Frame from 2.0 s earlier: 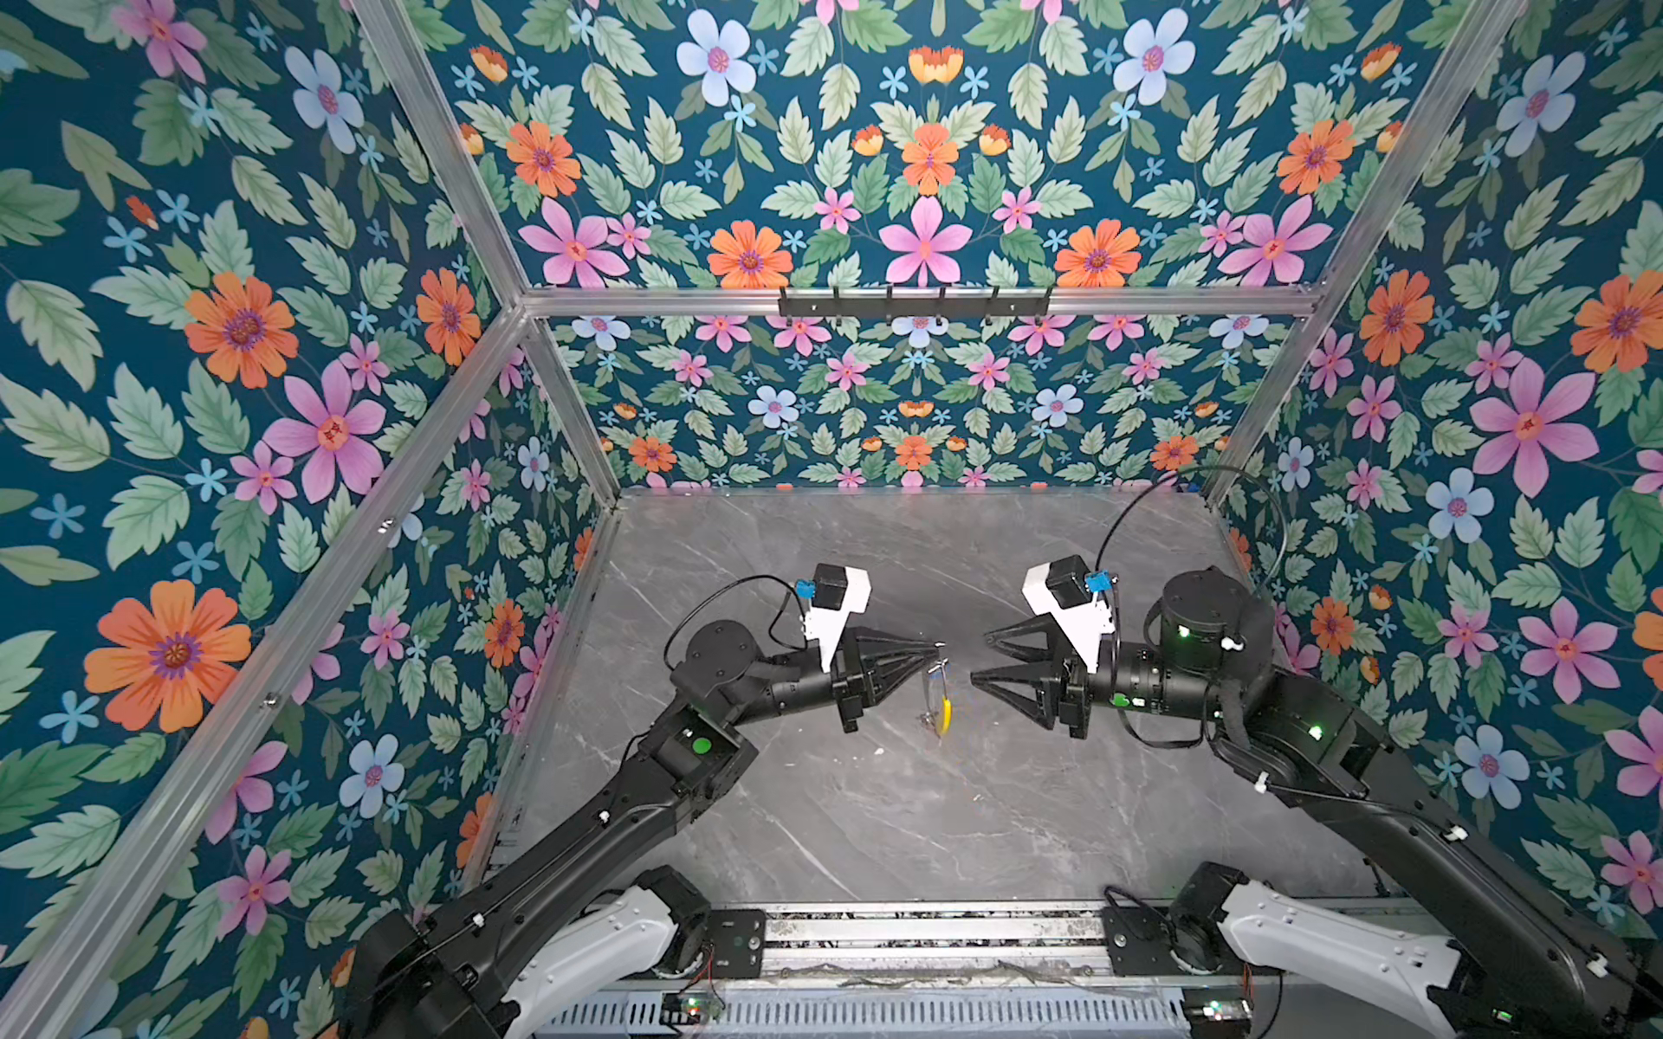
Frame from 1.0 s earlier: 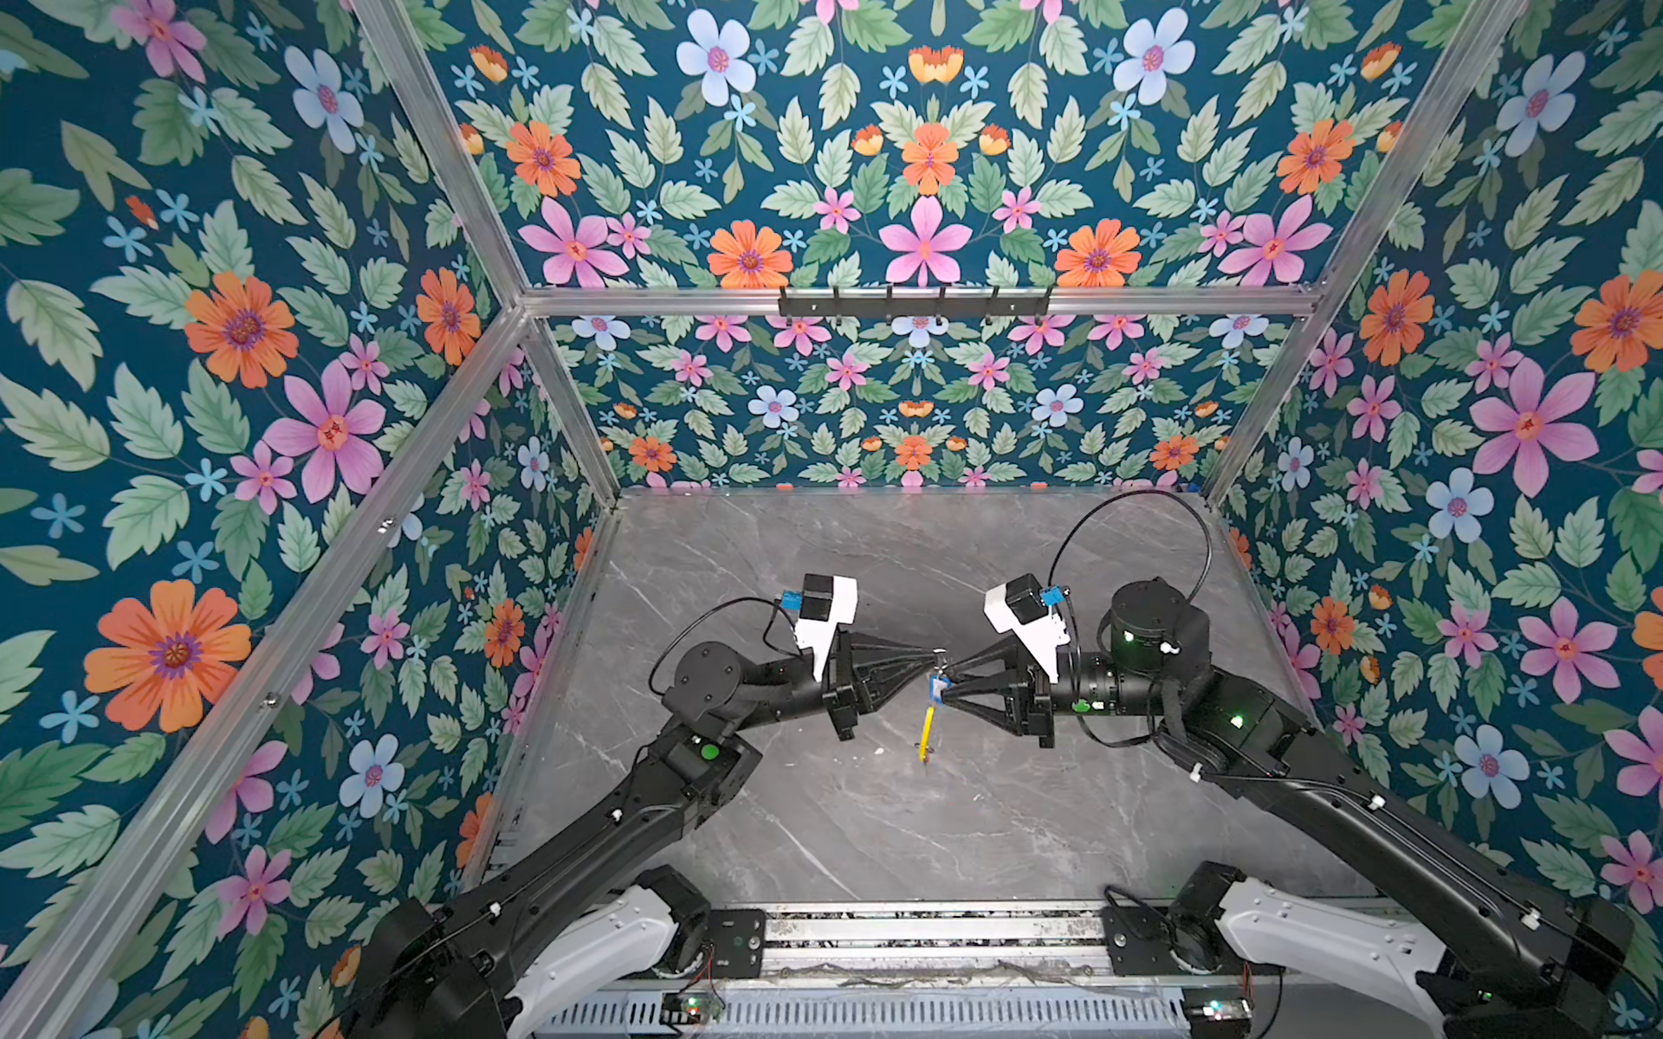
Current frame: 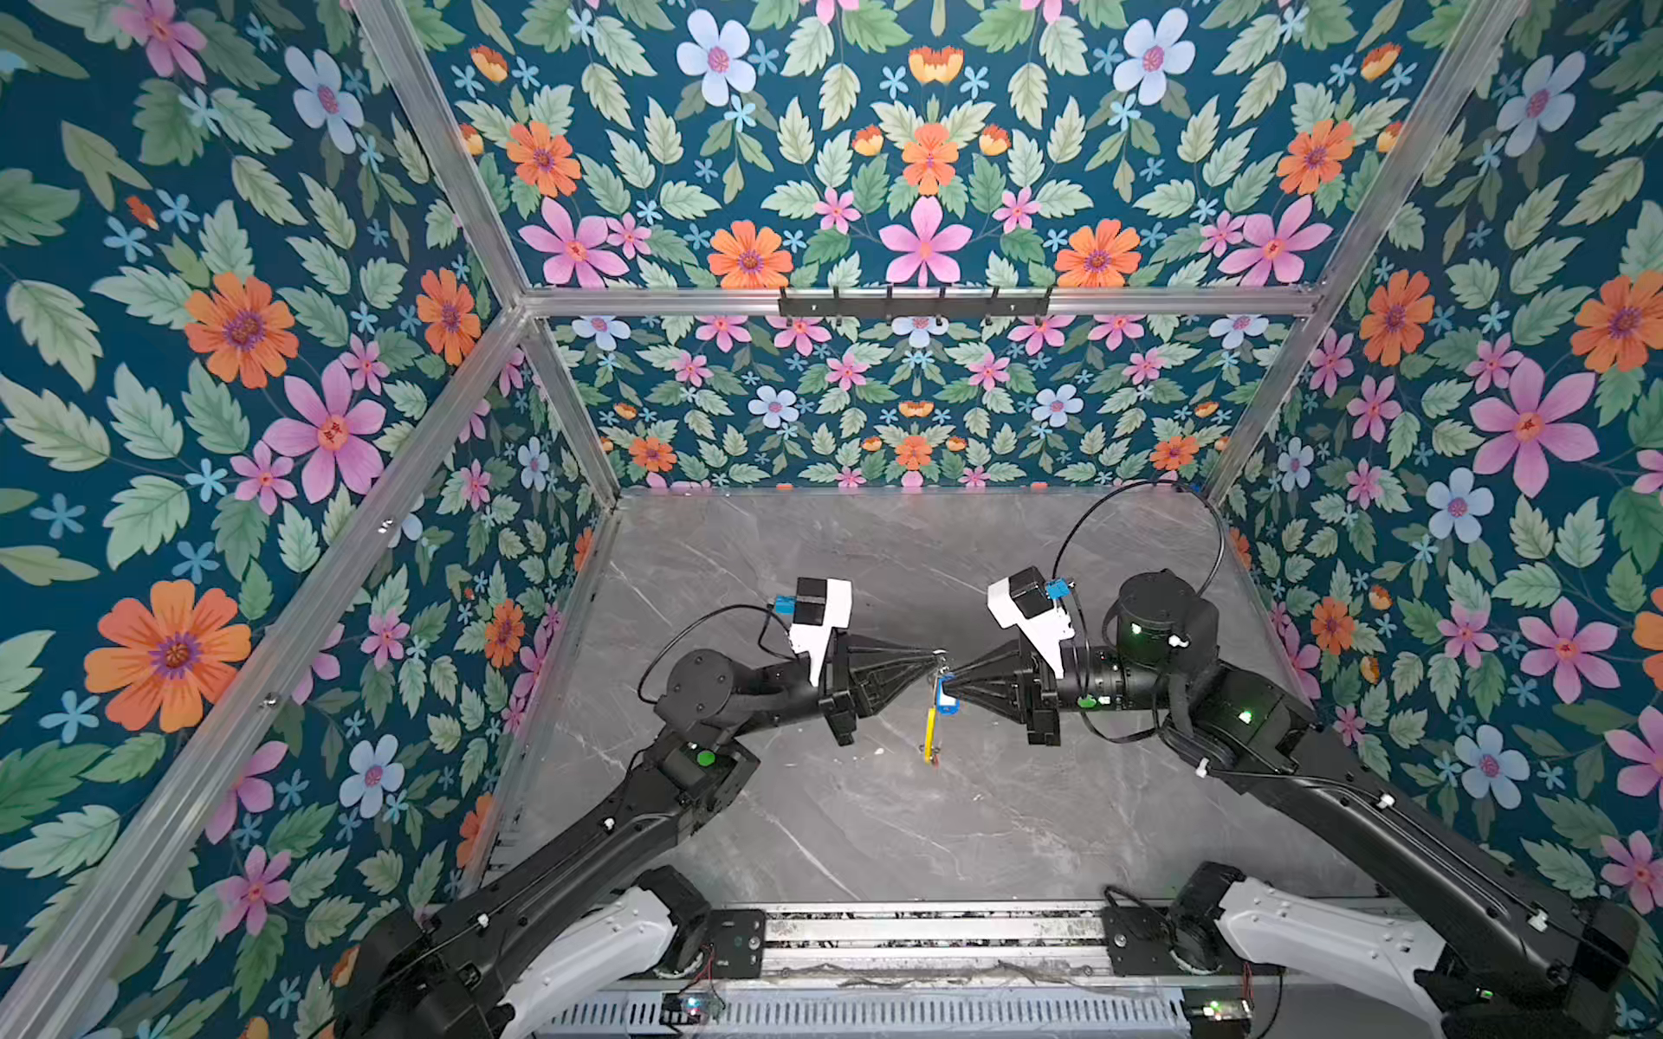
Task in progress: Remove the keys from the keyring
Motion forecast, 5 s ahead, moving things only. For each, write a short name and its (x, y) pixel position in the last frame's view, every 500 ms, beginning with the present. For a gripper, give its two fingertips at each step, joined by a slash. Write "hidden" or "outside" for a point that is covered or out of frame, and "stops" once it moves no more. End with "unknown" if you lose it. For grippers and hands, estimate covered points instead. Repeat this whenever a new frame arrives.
large metal keyring with yellow sleeve: (933, 709) (922, 717) (935, 720) (935, 718) (931, 717) (926, 720) (937, 720) (931, 720) (934, 717) (947, 730) (954, 747)
key with red tag: (933, 753) (920, 779) (928, 761) (925, 762) (920, 763) (916, 761) (936, 772) (926, 776) (925, 772) (939, 775) (944, 813)
robot's left gripper: (935, 657)/(935, 657) (933, 668)/(933, 668) (931, 676)/(931, 676) (927, 676)/(927, 676) (926, 670)/(926, 670) (923, 669)/(923, 669) (925, 669)/(925, 669) (925, 669)/(925, 669) (921, 656)/(922, 671) (942, 646)/(946, 669) (957, 669)/(957, 686)
robot's right gripper: (944, 685)/(944, 683) (957, 673)/(957, 672) (957, 670)/(957, 669) (944, 681)/(944, 680) (929, 695)/(929, 694) (968, 689)/(974, 655) (949, 668)/(951, 645) (938, 672)/(938, 667) (942, 667)/(942, 666) (965, 696)/(965, 695) (970, 698)/(970, 697)

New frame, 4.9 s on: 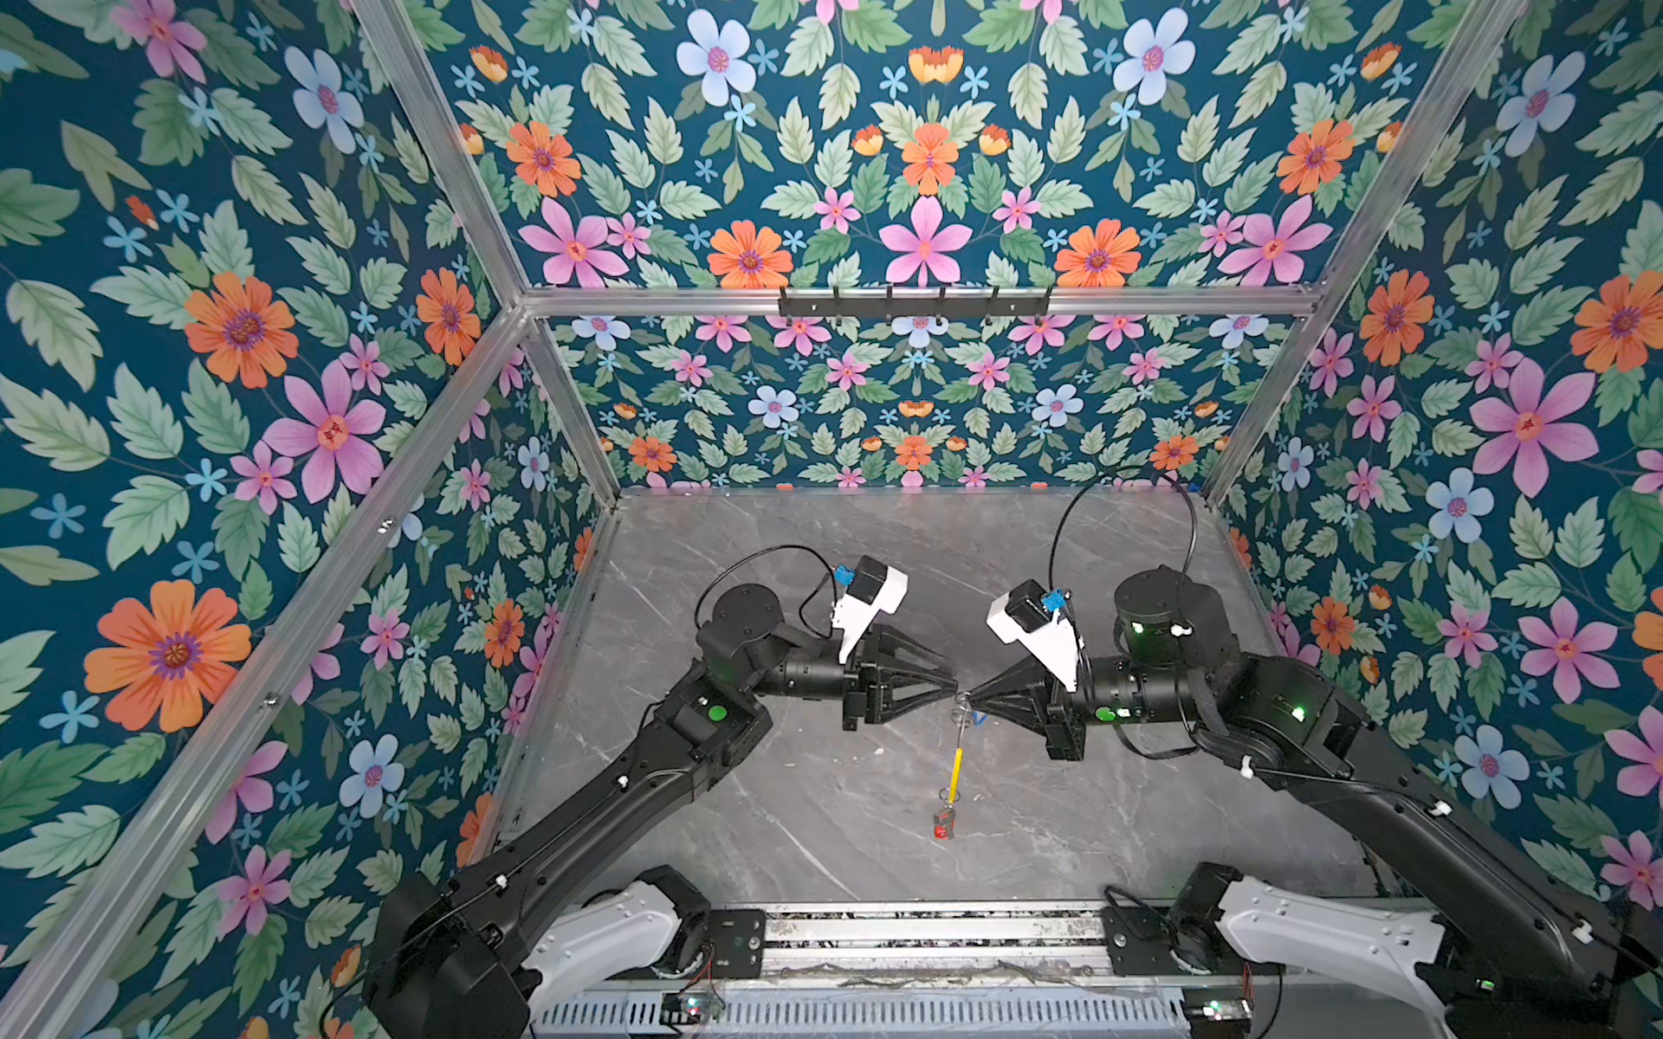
large metal keyring with yellow sleeve: (954, 751) (954, 730) (955, 724) (956, 718) (954, 722) (952, 729) (949, 736) (948, 736) (940, 737) (920, 742) (955, 723)
key with red tag: (943, 821) (948, 782) (948, 769) (948, 756) (948, 761) (947, 770) (946, 780) (942, 786) (930, 787) (894, 814) (979, 760)
robot's right gripper: (971, 700)/(971, 699) (969, 684)/(969, 683) (966, 678)/(966, 677) (963, 680)/(974, 656) (964, 697)/(981, 658) (962, 723)/(969, 682) (953, 724)/(957, 692) (948, 711)/(950, 693) (948, 712)/(948, 710) (930, 724)/(930, 722) (971, 719)/(978, 683)

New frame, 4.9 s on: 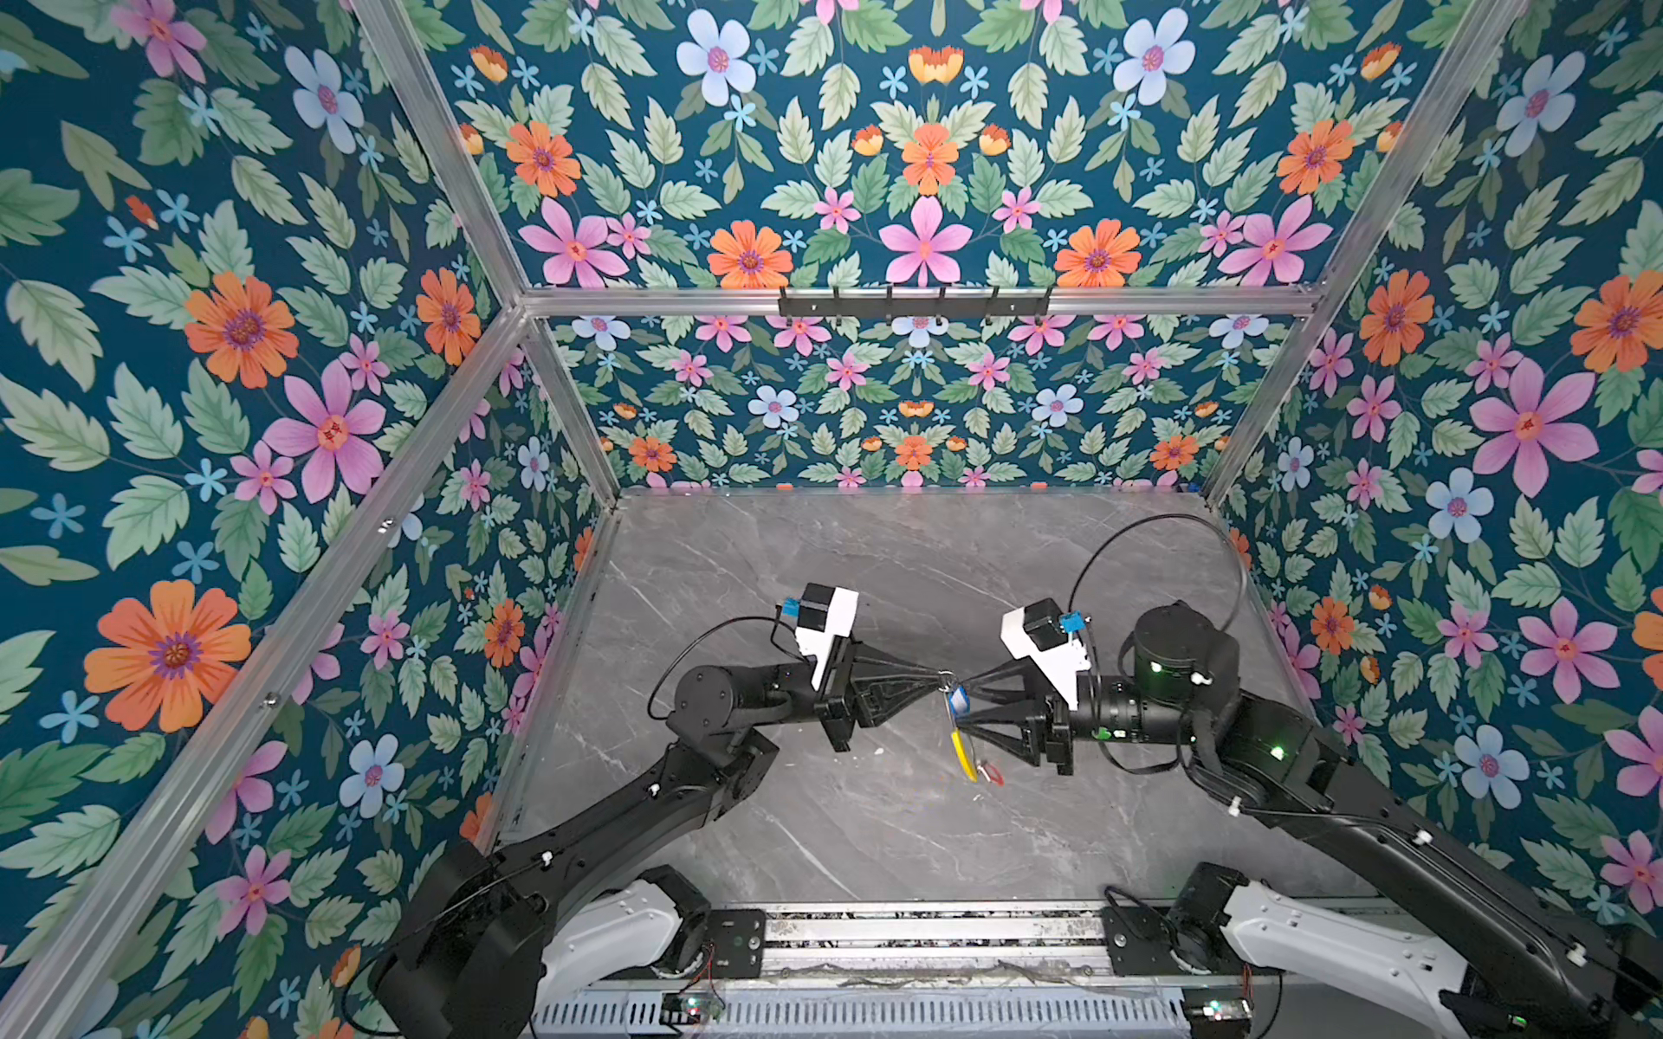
large metal keyring with yellow sleeve: (961, 730) (928, 696) (930, 712) (941, 709) (960, 696) (966, 702) (960, 704) (967, 704) (959, 703) stops
key with blue tag: (956, 699) (948, 678) (941, 683) (954, 673) (975, 679) (982, 676) (980, 675) (976, 677) (968, 672) (963, 668) (954, 671)
key with red tag: (990, 774) (933, 701) (899, 787) (946, 761) (978, 724) (954, 756) (942, 758) (961, 760) (946, 752) stops
robot's left gripper: (938, 676)/(938, 676) (938, 661)/(938, 661) (938, 656)/(938, 656) (941, 651)/(941, 651) (946, 602)/(946, 624) (967, 627)/(967, 640) (971, 646)/(971, 652) (974, 655)/(974, 655) (964, 647)/(964, 647) stops
robot's right gripper: (957, 722)/(962, 691) (973, 650)/(982, 623) (953, 659)/(953, 648) (951, 653)/(951, 652) (977, 656)/(977, 655) (983, 653)/(983, 652) (983, 650)/(984, 649) (978, 649)/(979, 649) (984, 655)/(995, 635) (968, 672)/(978, 648) (953, 669)/(959, 655)

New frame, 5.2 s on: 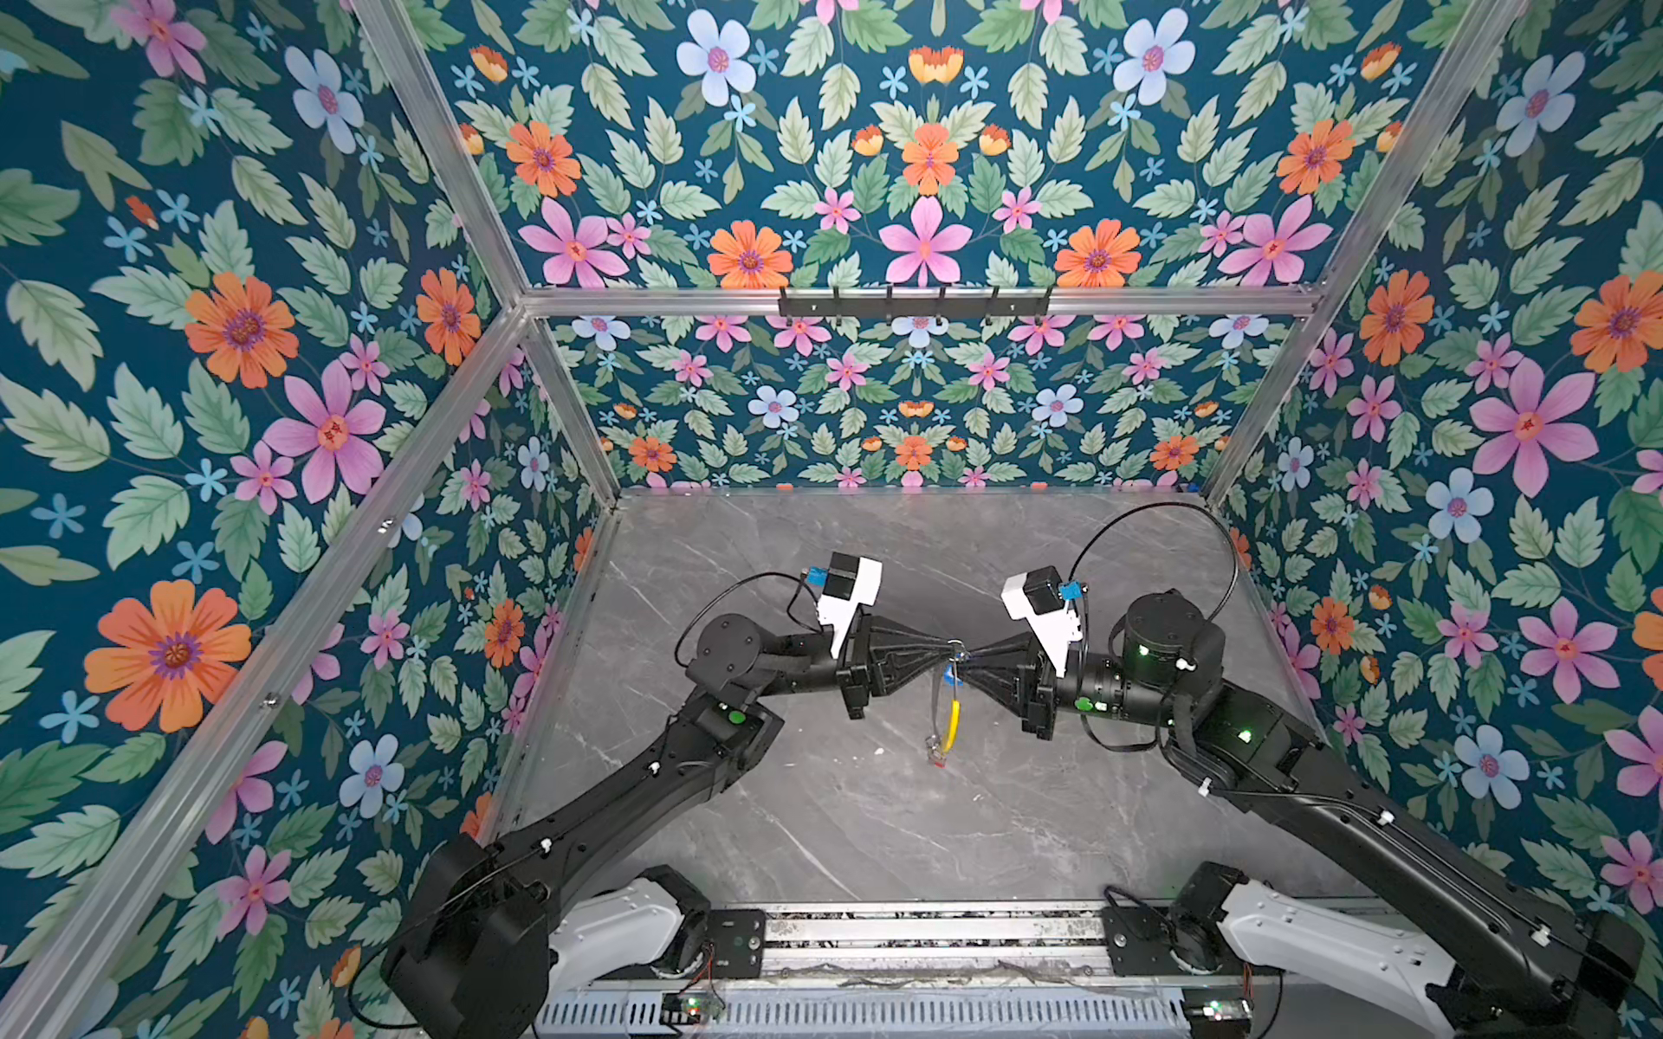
key with red tag: (935, 751) (928, 748) (914, 746) (906, 752) (927, 744) (942, 740) (928, 755) (935, 767) (944, 749) (921, 776) (922, 784)
robot's left gripper: (952, 648)/(952, 648) (950, 643)/(950, 643) (943, 646)/(943, 646) (943, 645)/(943, 645) (938, 643)/(938, 643) (938, 641)/(938, 641) (912, 614)/(912, 632) (941, 621)/(941, 639) (950, 641)/(952, 654) (957, 659)/(958, 662) (960, 659)/(960, 660)
robot's right gripper: (953, 667)/(955, 661) (935, 680)/(935, 679) (967, 700)/(976, 675) (960, 659)/(974, 632) (955, 644)/(959, 629) (946, 648)/(946, 645) (968, 650)/(968, 650) stops

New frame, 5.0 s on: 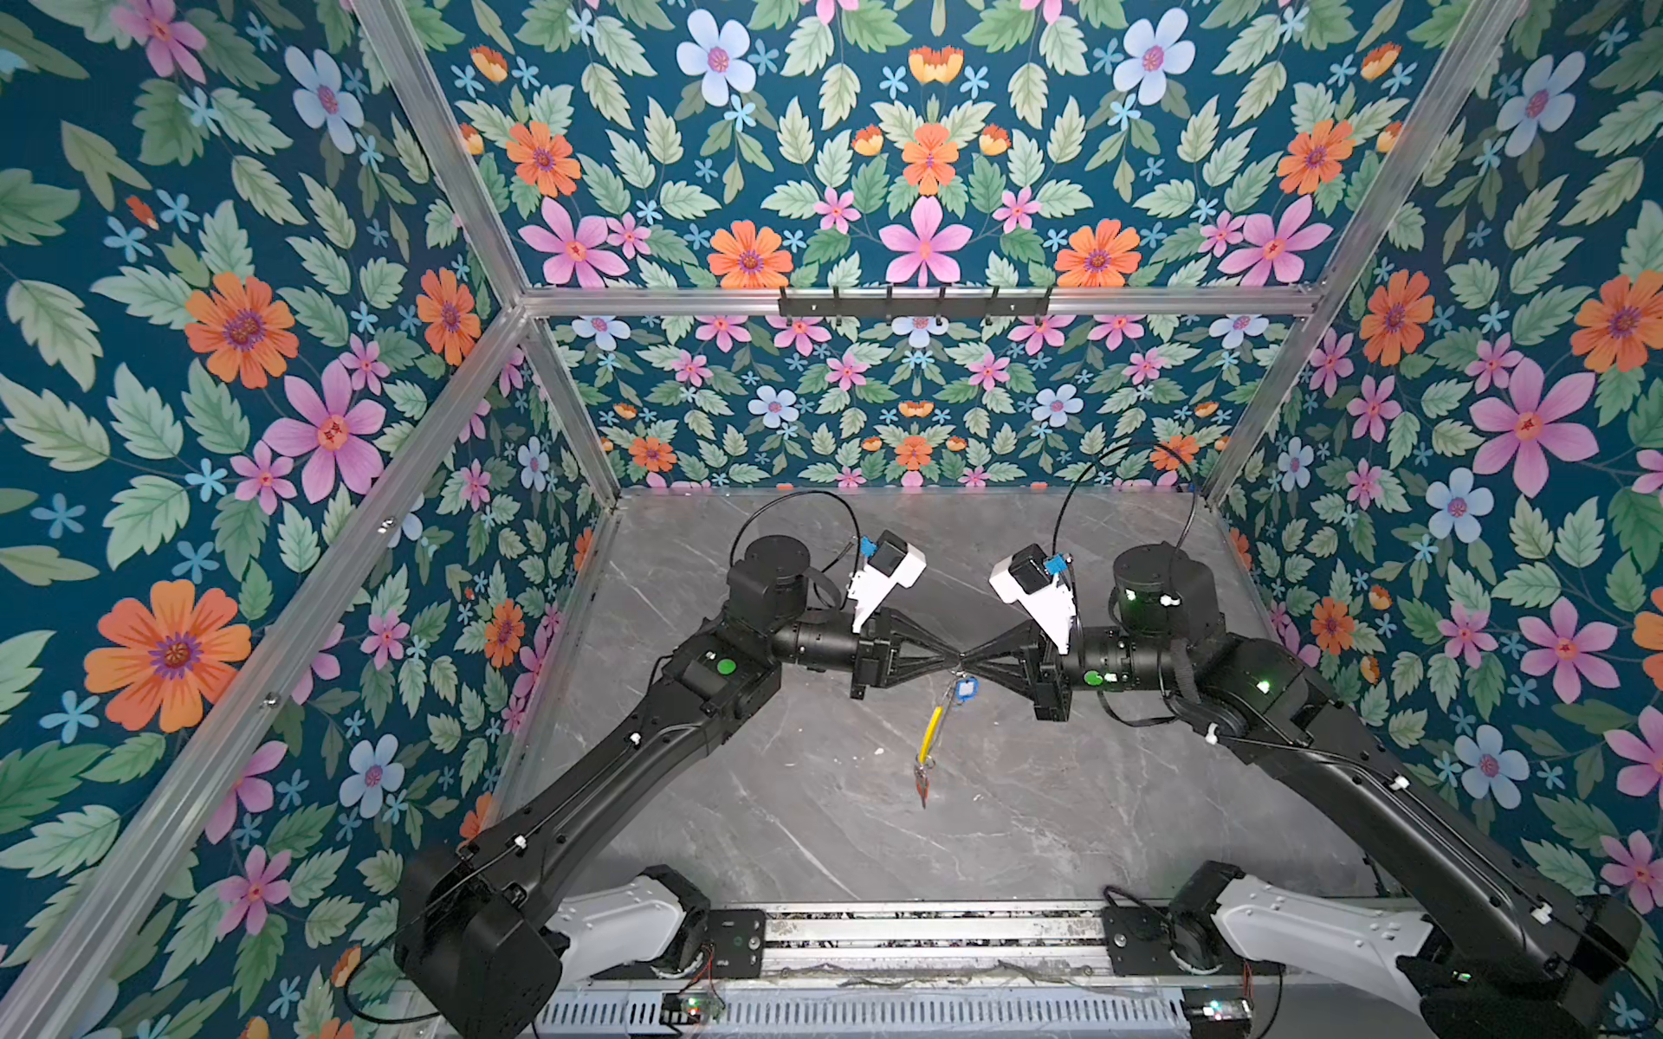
large metal keyring with yellow sleeve: (935, 717) (951, 707) (946, 691) (947, 698) (948, 706) (946, 711) (937, 706) (930, 704) (928, 700) (925, 692) (915, 688)
key with blue tag: (964, 686) (967, 686) (959, 668) (958, 676) (957, 684) (954, 691) (941, 689) (935, 688) (930, 683) (921, 673) (917, 665)
key with red tag: (922, 784) (946, 751) (951, 730) (948, 744) (945, 758) (944, 767) (947, 755) (943, 754) (935, 751) (926, 742) (904, 741)
robot's left gripper: (960, 659)/(960, 660) (961, 661)/(961, 661) (947, 645)/(947, 645) (952, 658)/(952, 658) (951, 664)/(951, 665) (944, 654)/(944, 654) (943, 654)/(943, 654) (940, 652)/(940, 652) (922, 649)/(922, 649) (913, 639)/(913, 639) (909, 634)/(909, 634)
robot's right gripper: (964, 661)/(964, 660) (965, 660)/(965, 660) (971, 678)/(986, 647) (966, 687)/(978, 651) (967, 691)/(968, 686) (949, 699)/(949, 698) (937, 695)/(938, 694) (942, 693)/(945, 684) (972, 665)/(985, 635) (938, 639)/(940, 619) (924, 641)/(925, 632)

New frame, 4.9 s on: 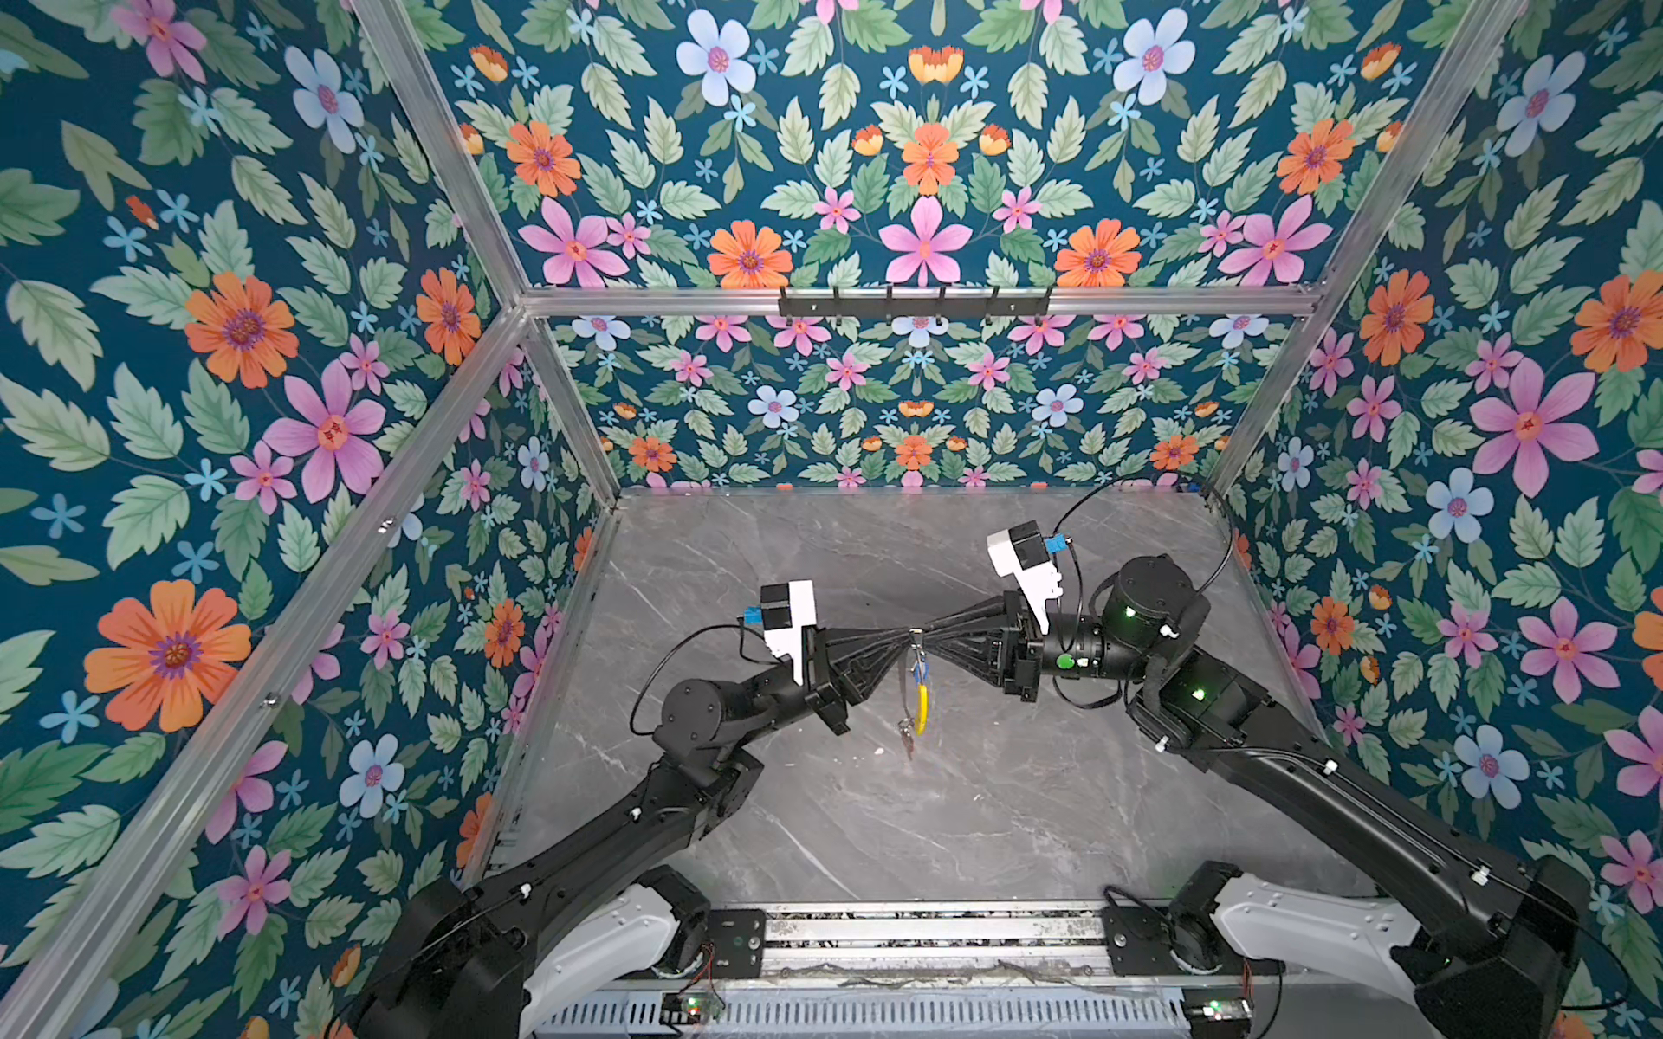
large metal keyring with yellow sleeve: (915, 688) (915, 688) (922, 686) (930, 701) (934, 709) stops
key with blue tag: (917, 665) (917, 668) (922, 668) (941, 683) (946, 691) stops
key with red tag: (907, 740) (894, 743) (930, 738) (925, 761) (928, 764) (930, 766) (952, 771) (927, 764) (931, 770) (935, 777) (945, 760)
robot's left gripper: (909, 634)/(909, 634) (909, 633)/(909, 633) (910, 632)/(910, 632) (907, 611)/(914, 635) (931, 633)/(938, 650) (937, 661)/(941, 673) (943, 678)/(943, 683) (943, 674)/(943, 674) stops
robot's right gripper: (925, 640)/(925, 631) (921, 643)/(922, 635) (922, 637)/(922, 635) (943, 655)/(943, 654) (951, 670)/(951, 669) (951, 672)/(951, 671) (949, 674)/(949, 674) (946, 672)/(946, 671) (960, 682)/(970, 652) (960, 690)/(970, 657) (950, 691)/(951, 677)

